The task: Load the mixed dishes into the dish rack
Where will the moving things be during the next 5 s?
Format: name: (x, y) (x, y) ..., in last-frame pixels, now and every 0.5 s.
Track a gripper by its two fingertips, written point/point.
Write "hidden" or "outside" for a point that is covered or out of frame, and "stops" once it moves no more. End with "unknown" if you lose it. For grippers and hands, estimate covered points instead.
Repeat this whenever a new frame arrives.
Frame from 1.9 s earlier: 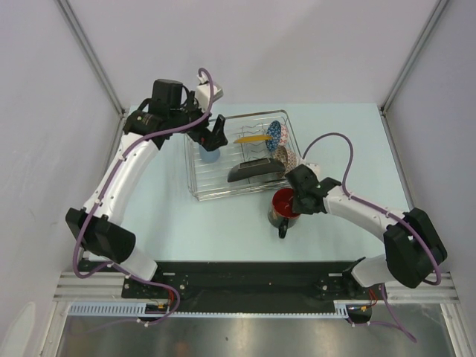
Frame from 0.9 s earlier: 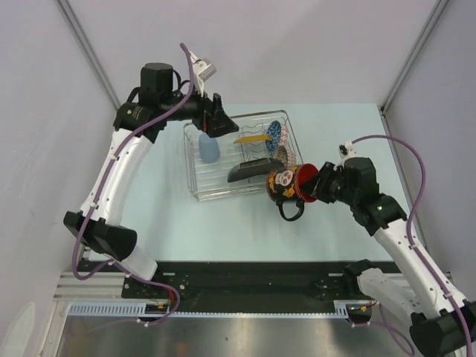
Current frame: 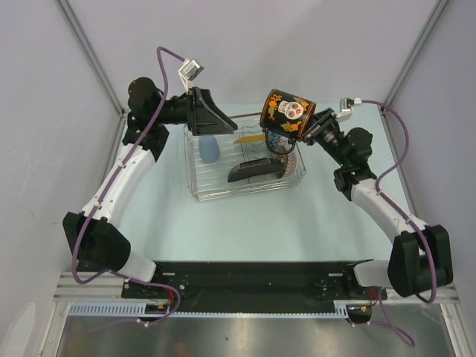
black skull mug with red interior: (286, 117) (275, 109) (266, 111) (266, 105) (266, 102) (264, 99) (265, 97) (264, 99) (259, 102) (236, 101) (214, 102)
robot's left gripper: (238, 126)/(234, 129) (248, 135)/(251, 136) (256, 139)/(261, 141) (264, 143)/(271, 145) (265, 141)/(272, 139) (264, 131)/(270, 126) (266, 129)/(268, 128) (264, 133)/(265, 132) (258, 133)/(259, 132) (235, 132)/(236, 131) (212, 122)/(213, 121)
robot's right gripper: (285, 115)/(286, 117) (272, 107)/(272, 108) (264, 111)/(264, 113) (263, 105)/(263, 107) (261, 105)/(262, 106) (253, 103)/(253, 104) (253, 100)/(252, 101) (251, 102)/(250, 103) (247, 105)/(246, 107) (236, 118)/(237, 125) (254, 123)/(256, 126)

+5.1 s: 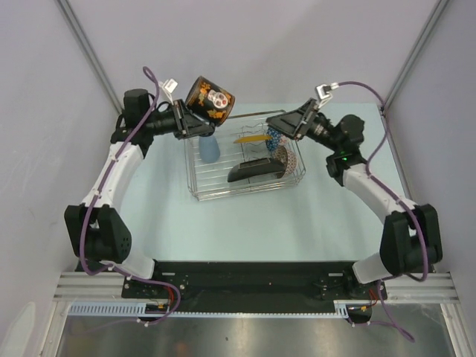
black skull mug with red interior: (210, 103) (208, 138) (211, 148) (212, 150) (213, 154) (216, 157) (216, 157) (213, 159) (212, 160) (208, 161) (205, 163)
wire dish rack: (243, 155) (243, 155) (243, 155) (243, 155) (243, 155) (243, 155) (242, 155) (240, 155) (238, 156) (233, 159) (229, 162)
light blue cup: (209, 148) (209, 148) hidden hidden hidden hidden (199, 141) (196, 143) (194, 143) hidden hidden
yellow plate: (253, 138) (253, 138) (253, 138) (253, 138) (253, 138) (253, 138) (253, 138) (250, 139) (248, 140) (243, 143) (239, 146)
black square plate: (256, 170) (256, 170) (256, 170) (256, 170) (256, 170) (256, 170) (255, 170) (252, 170) (250, 171) (245, 174) (242, 177)
blue and pink patterned bowl: (277, 136) (277, 136) (277, 136) (277, 136) (277, 136) (277, 136) (277, 136) (274, 137) (273, 137) (267, 139) (263, 141)
brown and pink patterned bowl: (285, 162) (285, 162) (285, 162) (285, 162) (285, 162) (285, 162) (284, 162) (282, 163) (280, 163) (275, 166) (272, 168)
robot's left gripper: (211, 129)/(212, 129) (202, 162)/(205, 162) (200, 169)/(203, 170) (204, 170)/(206, 172) (204, 175)/(206, 176) (205, 177)/(208, 178) (205, 175)/(207, 176) (202, 177)/(204, 179) (200, 178)/(208, 184) (194, 178)/(211, 189) (186, 175)/(205, 187)
robot's right gripper: (267, 119)/(269, 123) (285, 124)/(289, 126) (288, 127)/(292, 130) (292, 128)/(297, 131) (292, 129)/(297, 133) (292, 132)/(297, 136) (293, 132)/(299, 136) (293, 132)/(298, 137) (293, 133)/(299, 138) (292, 137)/(300, 141) (293, 142)/(302, 146)

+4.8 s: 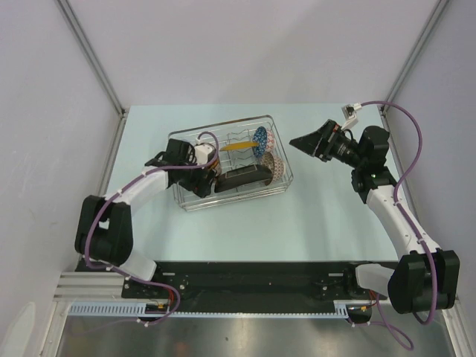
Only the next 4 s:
black skull mug with red interior: (206, 163) (205, 164) (204, 164) (204, 164) (201, 167) (199, 171) (196, 174) stops
robot's left gripper: (191, 181)/(209, 192) (185, 162)/(205, 174) (204, 132)/(222, 144) (208, 138)/(226, 150) (207, 144)/(222, 155) (204, 148)/(219, 159) (203, 150)/(218, 162) (198, 153)/(215, 166) (196, 128)/(216, 141)
robot's right gripper: (291, 141)/(301, 145) (294, 143)/(304, 147) (294, 143)/(304, 148) (295, 143)/(305, 148) (297, 141)/(308, 147) (285, 156)/(303, 160) (285, 155)/(302, 159) (284, 155)/(304, 158) (291, 148)/(315, 151)

